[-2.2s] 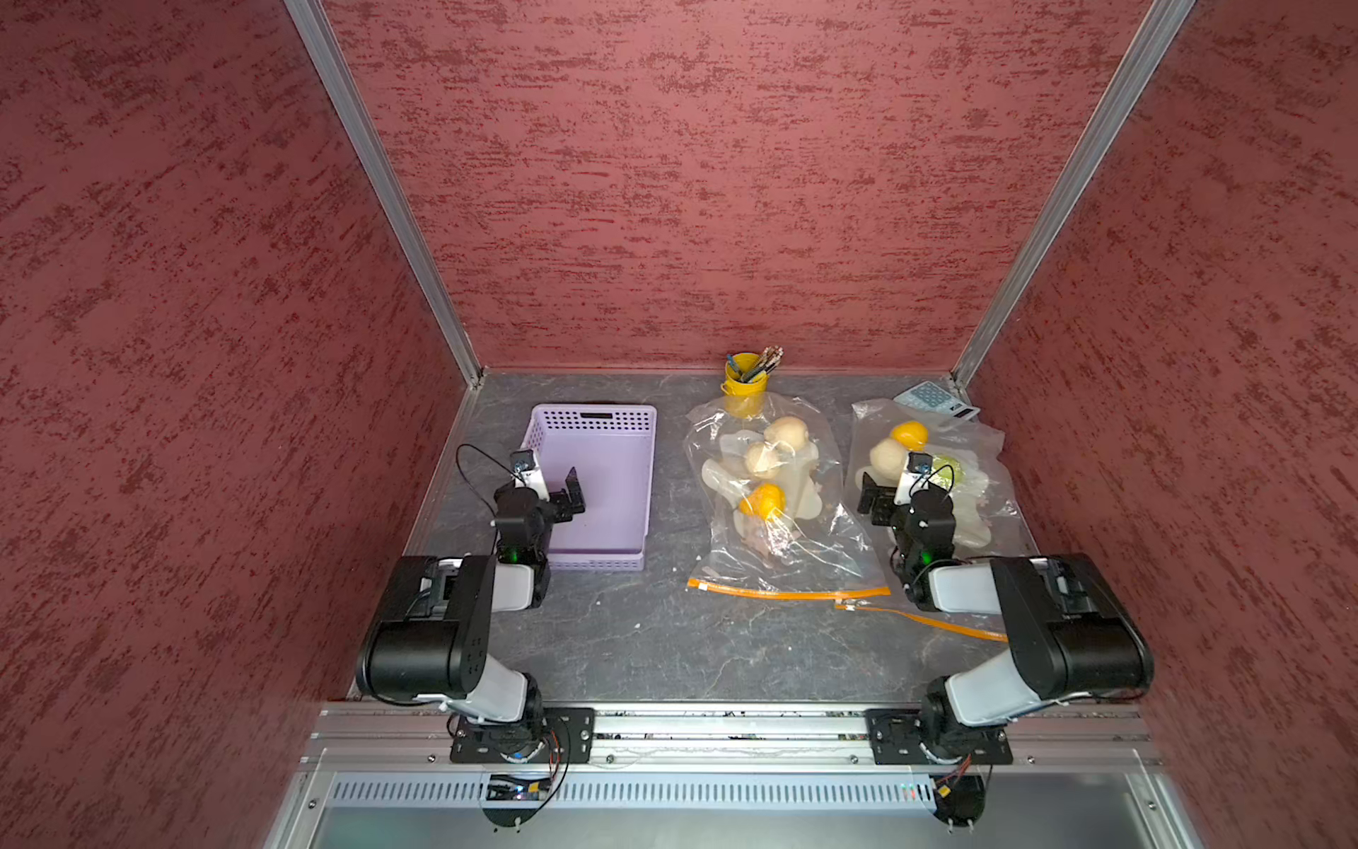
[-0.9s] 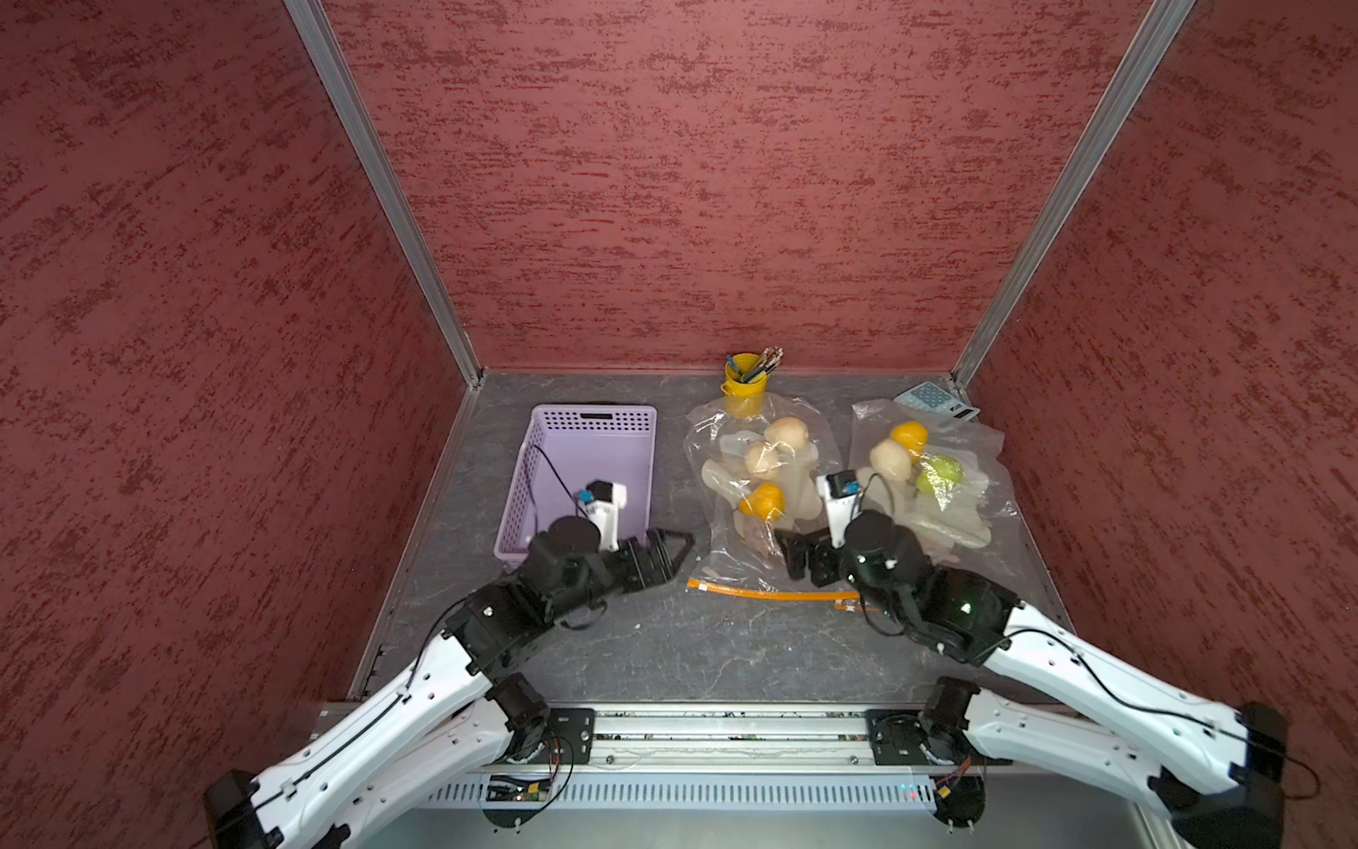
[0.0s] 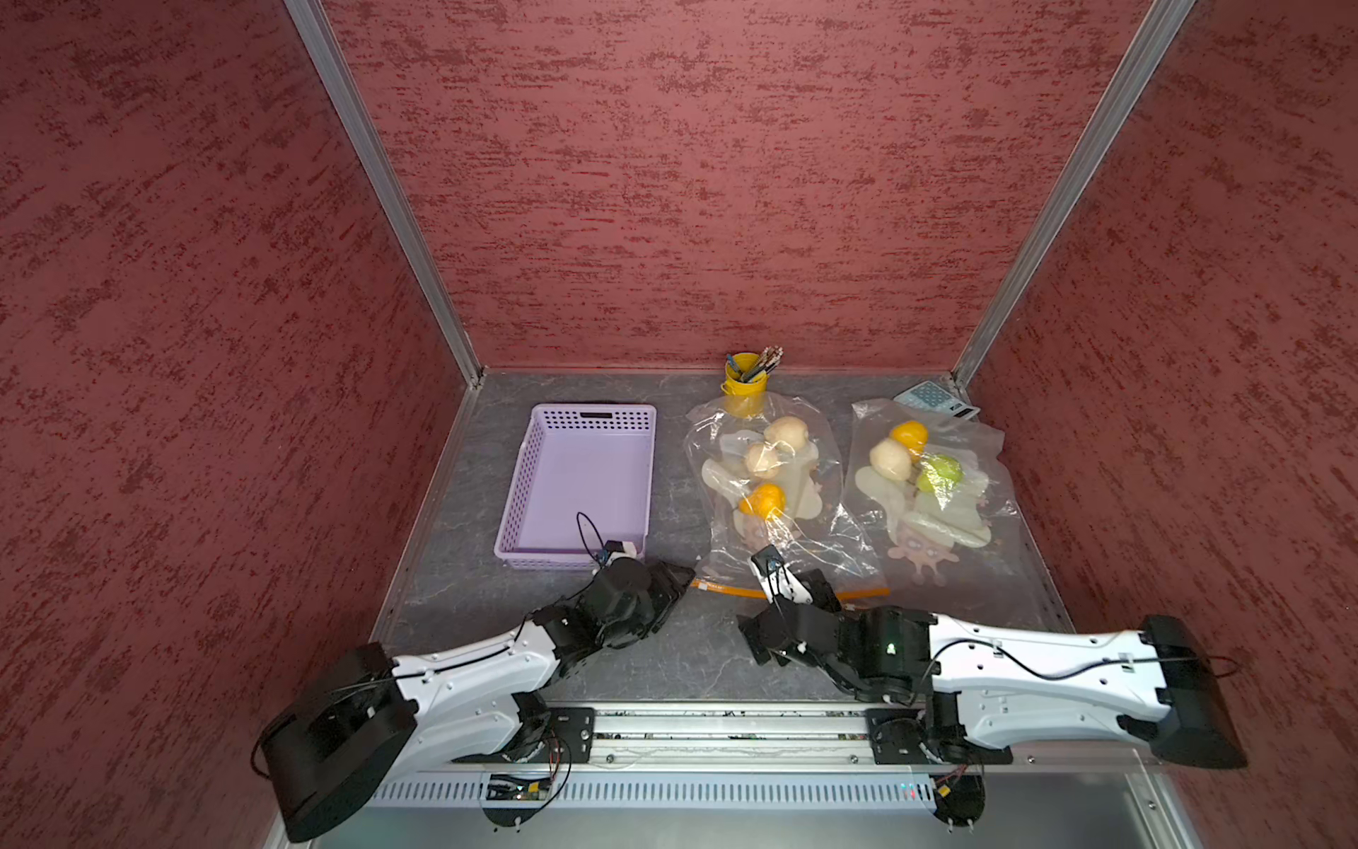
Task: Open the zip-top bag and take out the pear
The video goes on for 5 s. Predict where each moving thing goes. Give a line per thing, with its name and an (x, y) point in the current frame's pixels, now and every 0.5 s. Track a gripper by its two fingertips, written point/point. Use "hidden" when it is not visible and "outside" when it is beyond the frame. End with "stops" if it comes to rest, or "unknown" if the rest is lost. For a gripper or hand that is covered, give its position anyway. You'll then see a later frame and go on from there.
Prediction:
robot's left gripper: (678, 597)/(694, 575) (708, 569)/(710, 565) (701, 574)/(702, 572) (695, 583)/(699, 578) (697, 580)/(698, 579) (698, 582)/(699, 581) (697, 584)/(697, 583) (702, 577)/(703, 576) (704, 576)/(705, 576) (702, 572)/(703, 572) (700, 563)/(701, 562)
robot's right gripper: (741, 616)/(789, 582) (742, 619)/(791, 585) (727, 626)/(771, 586) (700, 618)/(726, 578) (700, 612)/(723, 574) (701, 595)/(717, 567) (696, 593)/(713, 565) (706, 599)/(724, 569) (705, 586)/(720, 563) (705, 577)/(713, 566) (725, 579)/(728, 575)

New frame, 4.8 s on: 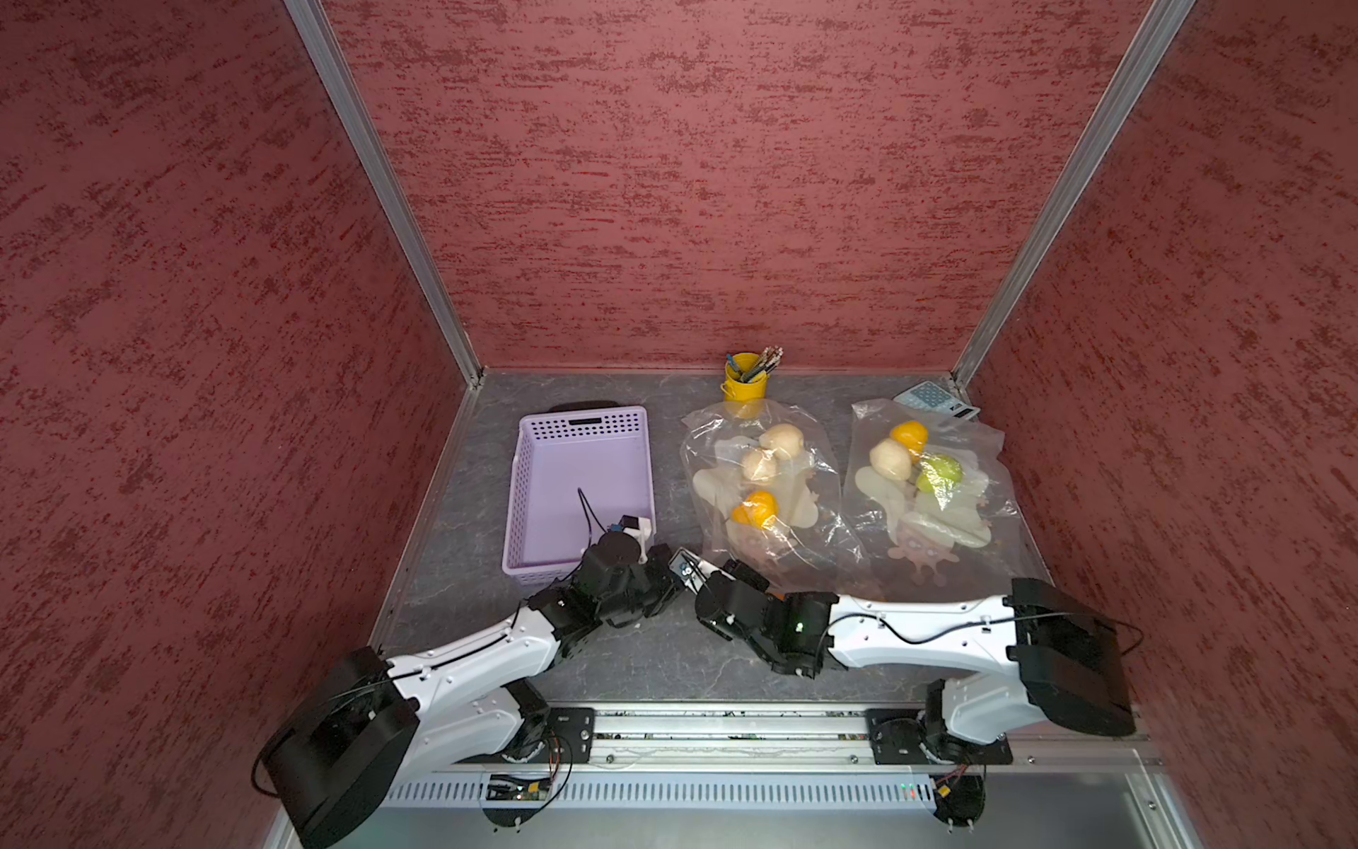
clear zip-top bag with orange zipper: (766, 507) (766, 495) (763, 491) (760, 487) (760, 486) stops
yellow pear: (757, 507) (753, 495) (753, 494) (753, 493) (753, 492) (753, 492) (748, 491) (740, 488) stops
robot's left gripper: (701, 569)/(701, 568) (699, 529)/(699, 528) (701, 505)/(701, 505) (706, 518)/(706, 517) (705, 519)/(705, 519) (705, 518)/(705, 518) (698, 505)/(698, 505) (684, 467)/(685, 467) (682, 466)/(682, 465) (686, 483)/(686, 482) (684, 490)/(684, 489)
robot's right gripper: (708, 574)/(711, 570) (762, 582)/(767, 578) (776, 595)/(808, 578) (728, 557)/(761, 531) (729, 544)/(751, 525) (737, 535)/(739, 533) (767, 563)/(770, 562) (803, 594)/(806, 594) (795, 605)/(837, 599) (747, 566)/(787, 548) (755, 555)/(782, 542)

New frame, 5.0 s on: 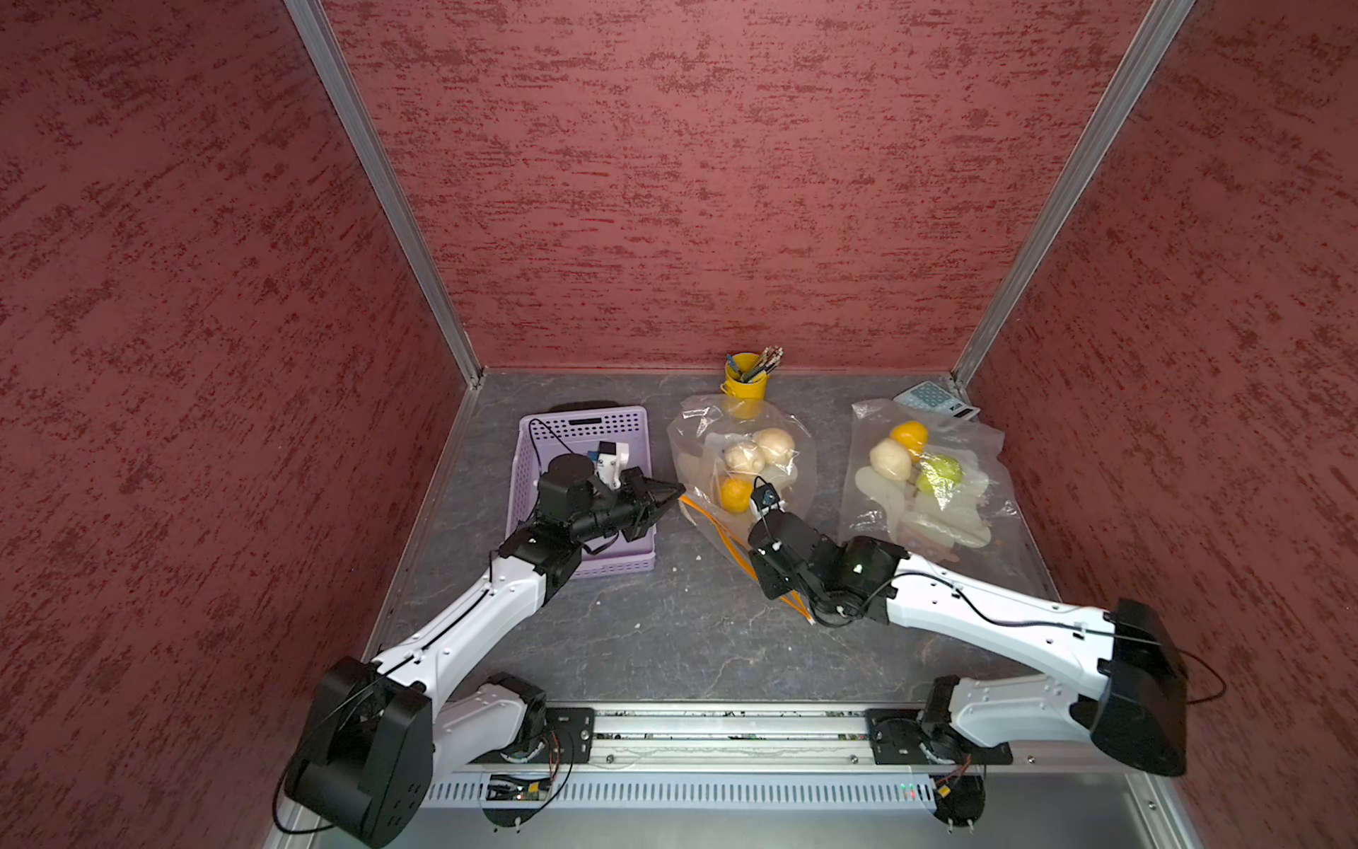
pale beige fruit: (774, 446) (774, 446) (772, 446) (768, 446) (769, 448) (778, 454) (787, 463) stops
robot's left gripper: (684, 490)/(684, 489) (684, 493)/(684, 492) (649, 506)/(671, 478) (702, 535)/(712, 527) (729, 516)/(735, 510) (737, 526)/(746, 518) (721, 528)/(737, 509) (685, 545)/(700, 528) (681, 525)/(693, 508) (699, 525)/(715, 500) (711, 509)/(737, 476)
robot's right gripper: (755, 555)/(782, 542) (768, 542)/(770, 541) (762, 511)/(763, 511) (769, 490)/(770, 490) (767, 497)/(768, 497) (761, 518)/(761, 518) (756, 530)/(757, 530) (724, 527)/(724, 527) (705, 501)/(706, 501) stops

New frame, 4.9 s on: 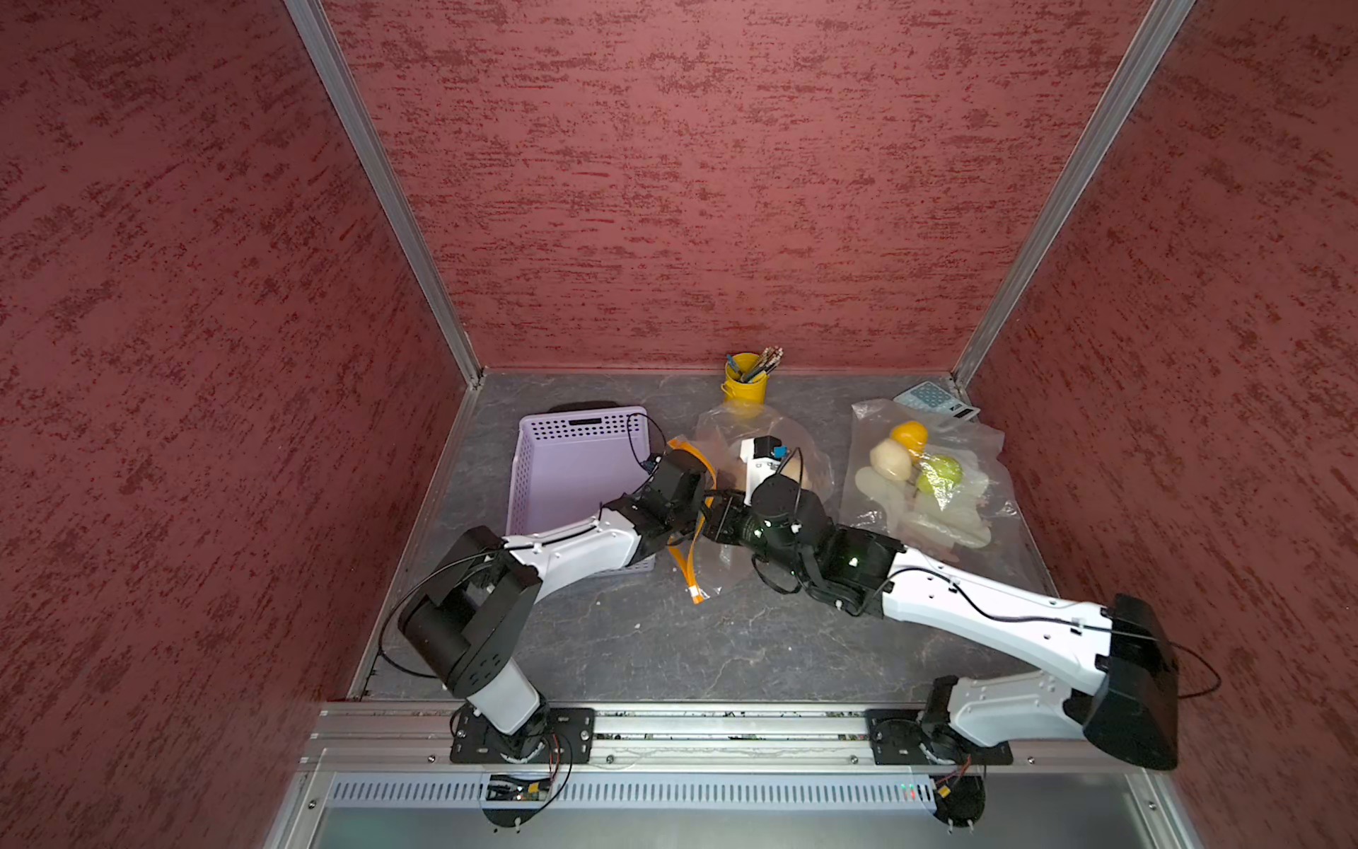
clear zip-top bag with orange zipper: (751, 490) (754, 487) (755, 486) (757, 486) (757, 486) (761, 480) stops
pale beige fruit: (789, 473) (791, 473) (793, 473) (795, 476) (798, 479) (803, 481) (807, 482) (810, 482) (814, 484) stops
pale beige fruit: (747, 471) (748, 471) (749, 471) (747, 473) (747, 475) hidden (772, 469) (773, 468) (779, 469) (784, 471) hidden
robot's left gripper: (711, 511)/(734, 479) (714, 513)/(744, 481) (712, 520)/(742, 493) (711, 518)/(736, 496) (709, 505)/(741, 478) (718, 493)/(750, 467) (718, 500)/(748, 473) (716, 490)/(745, 458) (728, 484)/(752, 456) (735, 478)/(752, 458) (727, 488)/(743, 469)

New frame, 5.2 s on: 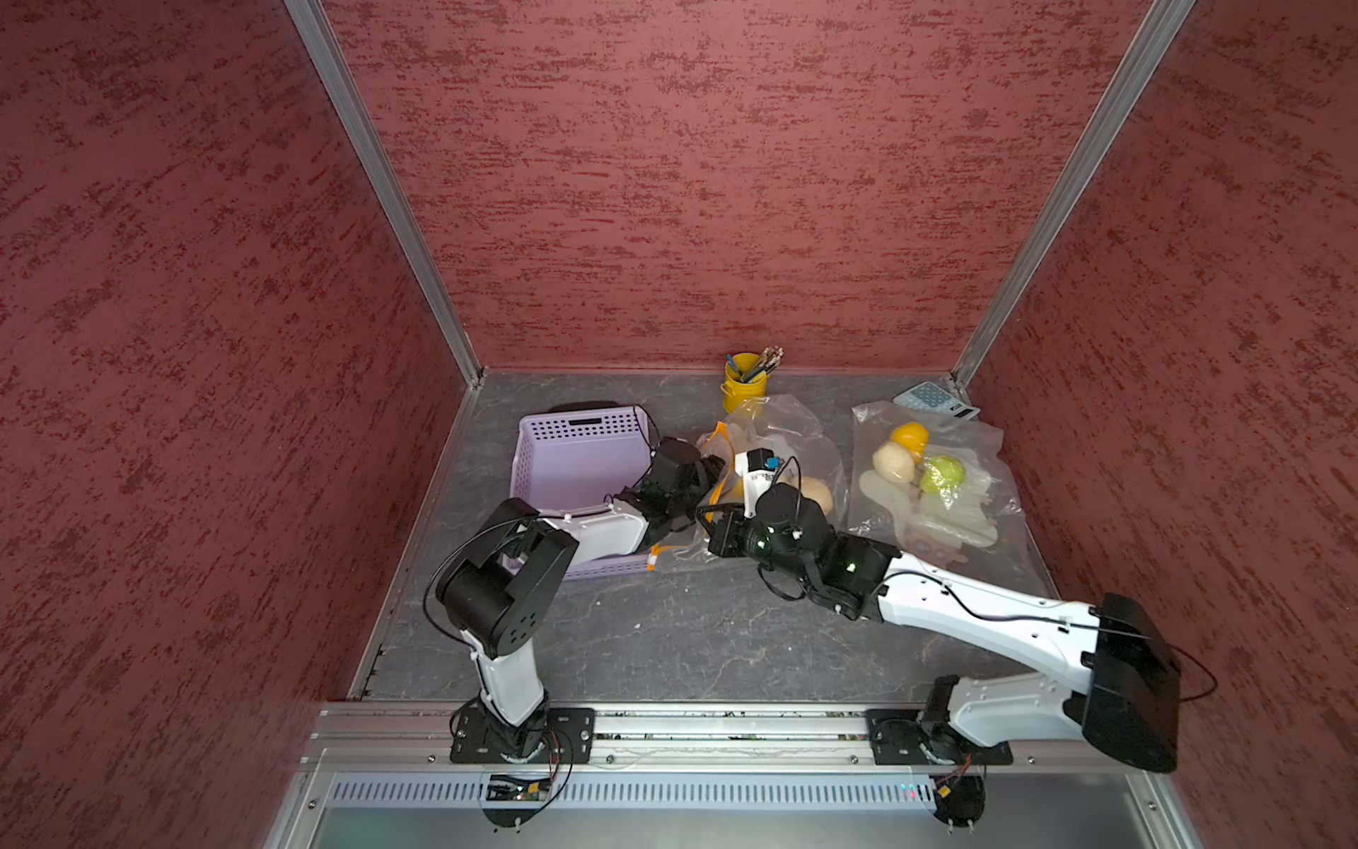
yellow pear: (717, 497) (690, 502) (635, 512) (597, 516) (593, 510) (590, 505) (592, 505) hidden hidden hidden hidden
robot's left gripper: (724, 488)/(740, 469) (680, 506)/(697, 486) (588, 515)/(606, 492) (575, 513)/(605, 474) (669, 501)/(689, 479) (721, 510)/(738, 492) (745, 512)/(771, 484) (762, 505)/(781, 476) stops
robot's right gripper: (700, 509)/(701, 509) (716, 504)/(717, 504) (720, 503)/(720, 503) (721, 500)/(722, 500) (722, 503)/(722, 503) (710, 498)/(710, 498) (700, 505)/(700, 505) (679, 502)/(680, 502) (712, 467)/(751, 467) (842, 454)/(886, 475) (843, 469)/(861, 477)

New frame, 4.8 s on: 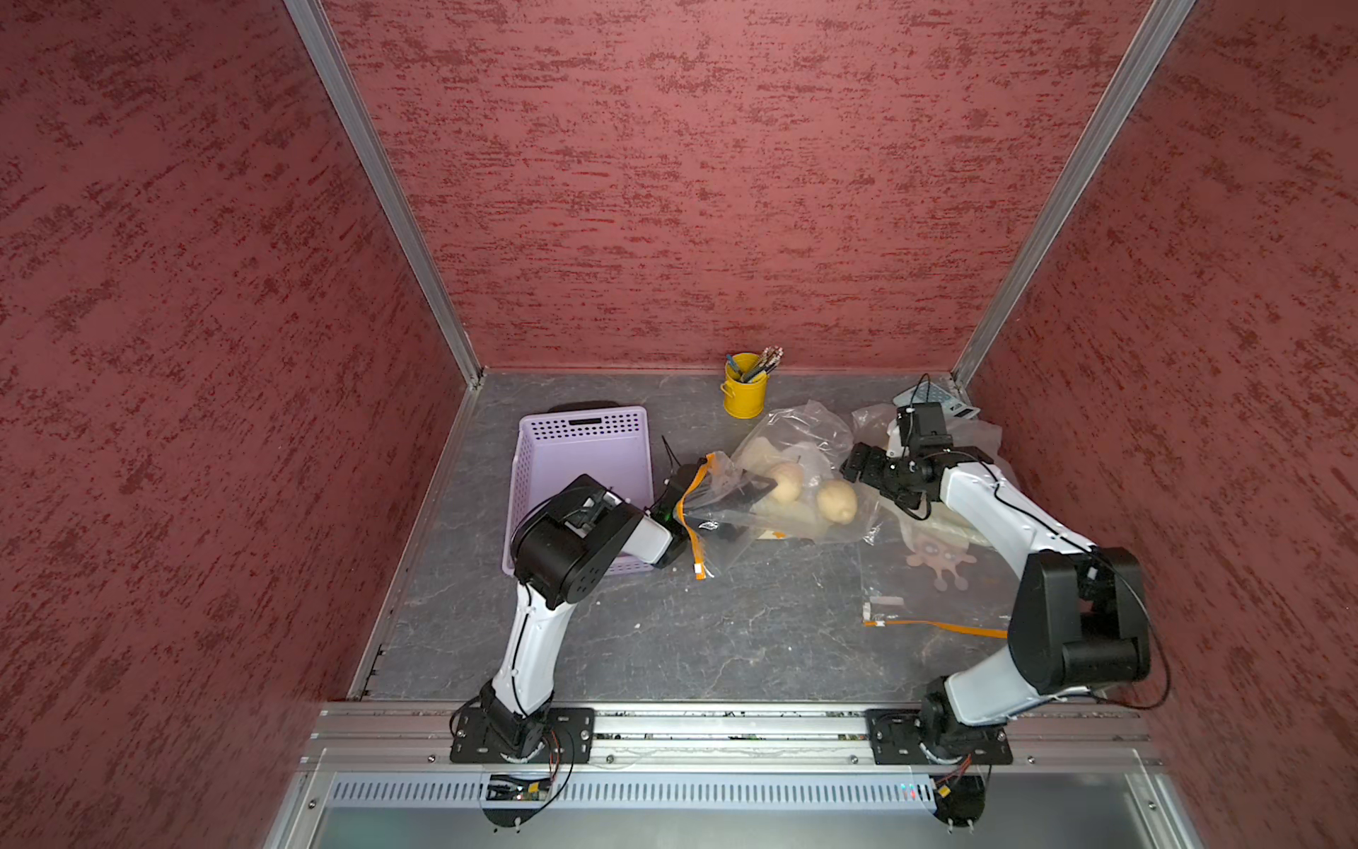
clear zip-top bag with orange zipper: (783, 480) (779, 475) (780, 478) (782, 480) (787, 486) (794, 492) (800, 489) (805, 487) (809, 486) stops
pale beige fruit: (836, 501) (828, 495) (814, 504) (806, 507) hidden hidden hidden hidden hidden hidden hidden
pale beige fruit: (785, 482) (787, 480) (778, 497) (771, 507) hidden hidden hidden hidden hidden hidden hidden
robot's left gripper: (758, 515)/(776, 484) (759, 515)/(776, 483) (759, 517)/(778, 486) (759, 524)/(778, 500) (762, 513)/(780, 491) (759, 513)/(778, 493) (760, 510)/(778, 491) (726, 514)/(743, 495) (683, 507)/(698, 489) (752, 524)/(769, 505) (774, 514)/(804, 498)
robot's right gripper: (845, 468)/(887, 487) (846, 462)/(847, 462) (835, 455)/(835, 455) (815, 459)/(844, 467) (819, 442)/(859, 445) (683, 559)/(723, 535) (699, 531)/(708, 527) (744, 495)/(744, 495) (746, 493)/(747, 493) (755, 504)/(755, 504) (752, 507)/(753, 507)

